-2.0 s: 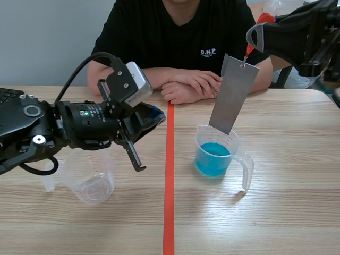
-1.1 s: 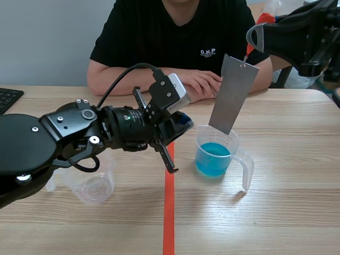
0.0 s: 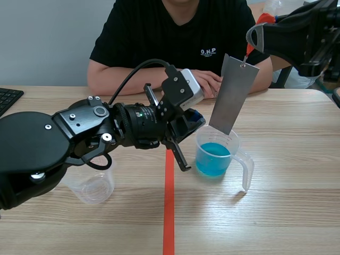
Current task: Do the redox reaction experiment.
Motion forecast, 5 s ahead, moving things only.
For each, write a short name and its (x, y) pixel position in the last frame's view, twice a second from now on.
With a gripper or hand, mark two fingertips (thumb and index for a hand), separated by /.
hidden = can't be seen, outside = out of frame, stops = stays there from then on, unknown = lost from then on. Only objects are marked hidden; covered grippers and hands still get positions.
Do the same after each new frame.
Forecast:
metal plate with red clip: (236, 89) (236, 89) (236, 89) (236, 90) (234, 89) (222, 83) (211, 76) (170, 66) (106, 72) (85, 85) (77, 99)
robot's left gripper: (202, 120)/(202, 120) (204, 117)/(204, 117) (183, 118)/(183, 118) (83, 104)/(83, 104) outside outside outside outside outside outside outside
robot's right gripper: (252, 32)/(253, 31) (252, 32)/(253, 31) (252, 32)/(253, 31) (252, 33)/(253, 32) (252, 33)/(253, 32) (250, 29)/(251, 29) (227, 15)/(228, 15) outside outside outside (16, 44)/(18, 43)

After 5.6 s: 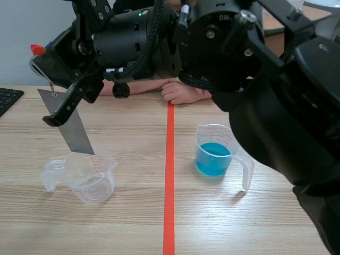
metal plate with red clip: (66, 116) (73, 133) (77, 145) (81, 157) (75, 181) stops
robot's right gripper: (36, 62)/(37, 61) (47, 88)/(48, 87) (71, 112)/(72, 111) (62, 131)/(77, 111) (15, 156)/(56, 106) (45, 142)/(93, 90) (145, 131)/(191, 84) (188, 160)/(241, 106) (190, 170)/(242, 114) stops

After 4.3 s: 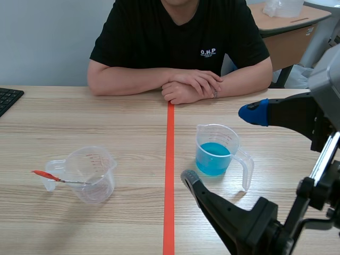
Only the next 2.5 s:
hand on the left: (209, 76)/(222, 80) (209, 76)/(222, 80) (209, 76)/(222, 80) (146, 84)/(149, 87) (82, 92)/(76, 95) (19, 100)/(3, 102)
robot's left gripper: outside outside outside/(15, 155) outside/(27, 156) outside/(30, 153) outside/(30, 153)

